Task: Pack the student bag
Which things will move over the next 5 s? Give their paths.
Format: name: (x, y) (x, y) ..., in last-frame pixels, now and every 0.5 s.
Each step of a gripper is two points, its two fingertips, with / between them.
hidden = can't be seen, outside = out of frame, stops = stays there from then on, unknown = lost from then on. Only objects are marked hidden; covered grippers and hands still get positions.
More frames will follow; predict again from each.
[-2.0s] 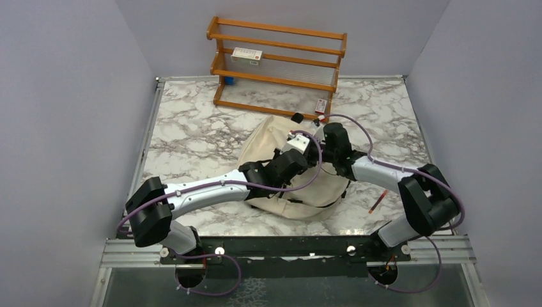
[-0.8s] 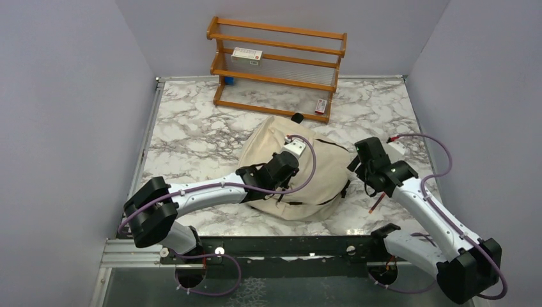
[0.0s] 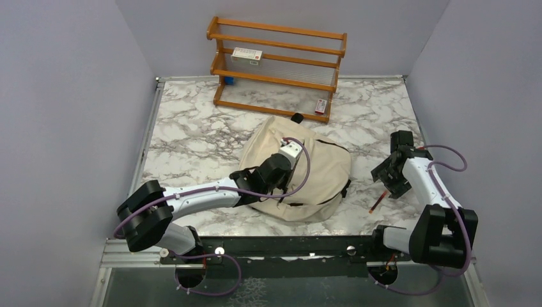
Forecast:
red pen: (379, 201) (377, 200) (377, 181) (378, 158) (324, 170) (308, 176) (301, 174) (298, 169) (293, 167) (290, 167) hidden
robot's left gripper: (290, 173)/(290, 173) (291, 175)/(291, 175) (291, 174)/(291, 174) (295, 175)/(295, 175) (293, 172)/(293, 172) (291, 169)/(291, 169) (292, 170)/(292, 170) (292, 169)/(292, 169) (291, 170)/(291, 170) (279, 166)/(279, 166) (269, 164)/(269, 164)
robot's right gripper: (377, 181)/(390, 196) (371, 193)/(380, 204) (374, 194)/(374, 194) (378, 155)/(379, 155) (324, 168)/(324, 168) (305, 184)/(305, 184) (297, 175)/(297, 175) (289, 164)/(289, 164) (288, 159)/(292, 162) (302, 149)/(308, 150) (303, 133)/(310, 133)

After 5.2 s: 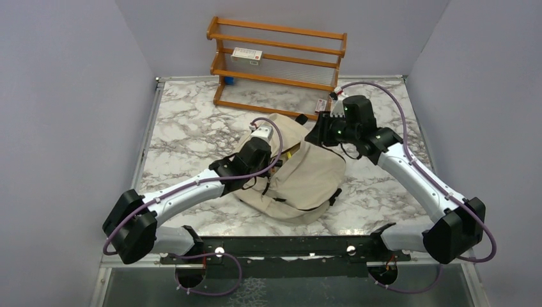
robot's left gripper: (269, 163)/(269, 163) (274, 163)/(285, 166) (251, 155)/(269, 157) (230, 180)/(247, 174) (230, 182)/(246, 175) stops
robot's right gripper: (306, 139)/(313, 138) (310, 164)/(321, 163) (291, 172)/(299, 167) (274, 181)/(279, 169) (269, 208)/(266, 198) (271, 202)/(266, 193) (263, 197)/(258, 189) (267, 197)/(262, 190) (269, 193)/(266, 188) stops

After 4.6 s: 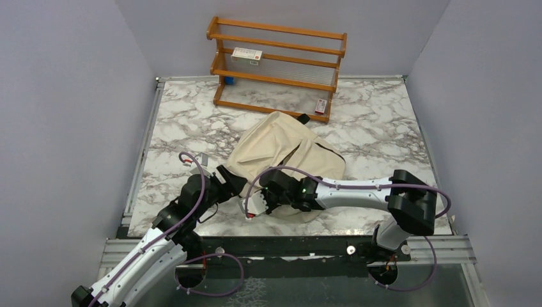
robot's left gripper: (232, 185)/(246, 179) (232, 185)/(246, 179) (232, 185)/(246, 179) (232, 185)/(246, 179) (233, 177)/(248, 176) (241, 167)/(257, 172) (259, 164)/(275, 178) (263, 163)/(278, 174) (273, 173)/(274, 173) (271, 178)/(271, 178) (272, 184)/(272, 184)
robot's right gripper: (267, 189)/(267, 189) (267, 190)/(266, 188) (265, 190)/(264, 189) (263, 185)/(263, 185) (269, 165)/(269, 165) (268, 158)/(268, 158) (267, 157)/(267, 157) (270, 160)/(270, 160) (271, 159)/(271, 159) (277, 156)/(277, 156) (288, 147)/(288, 147)

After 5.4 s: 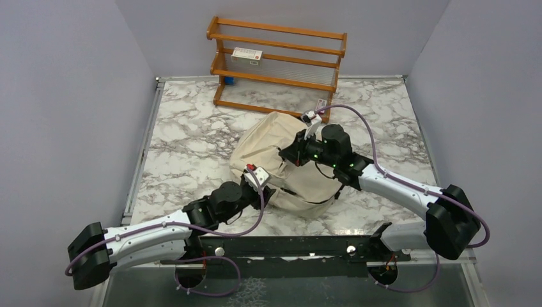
beige backpack: (287, 165) (285, 168) (285, 171) (284, 173) (284, 174) (284, 176) (282, 177) (284, 177) (286, 177) (285, 176) (278, 165)
robot's left gripper: (266, 179)/(276, 189) (267, 168)/(283, 182) (273, 168)/(281, 175) (273, 176)/(273, 176) (272, 180)/(272, 180) (270, 184)/(270, 184) (267, 185)/(268, 186) (261, 174)/(277, 183) (252, 160)/(272, 164) (248, 161)/(269, 165) (245, 153)/(266, 154)
robot's right gripper: (280, 152)/(280, 152) (275, 163)/(275, 163) (275, 166)/(275, 166) (281, 157)/(281, 157) (296, 144)/(296, 144) (309, 140)/(309, 140) (310, 143)/(310, 143) (311, 131)/(317, 131) (337, 163)/(352, 172) (327, 182)/(331, 186) (306, 139)/(306, 139)

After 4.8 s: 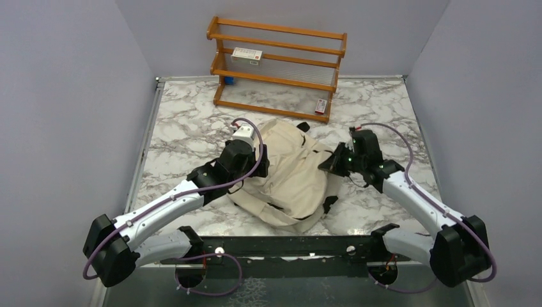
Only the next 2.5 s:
beige backpack: (285, 175) (270, 154) (267, 149) (272, 154) stops
robot's left gripper: (248, 159)/(268, 162) (240, 148)/(262, 147) (235, 153)/(257, 152) (220, 149)/(244, 148) (203, 150)/(230, 147) (203, 162)/(229, 159)
robot's right gripper: (319, 166)/(319, 166) (282, 113)/(283, 113) (302, 127)/(305, 127) (334, 133)/(346, 134) (344, 157)/(357, 154) (348, 159)/(371, 157)

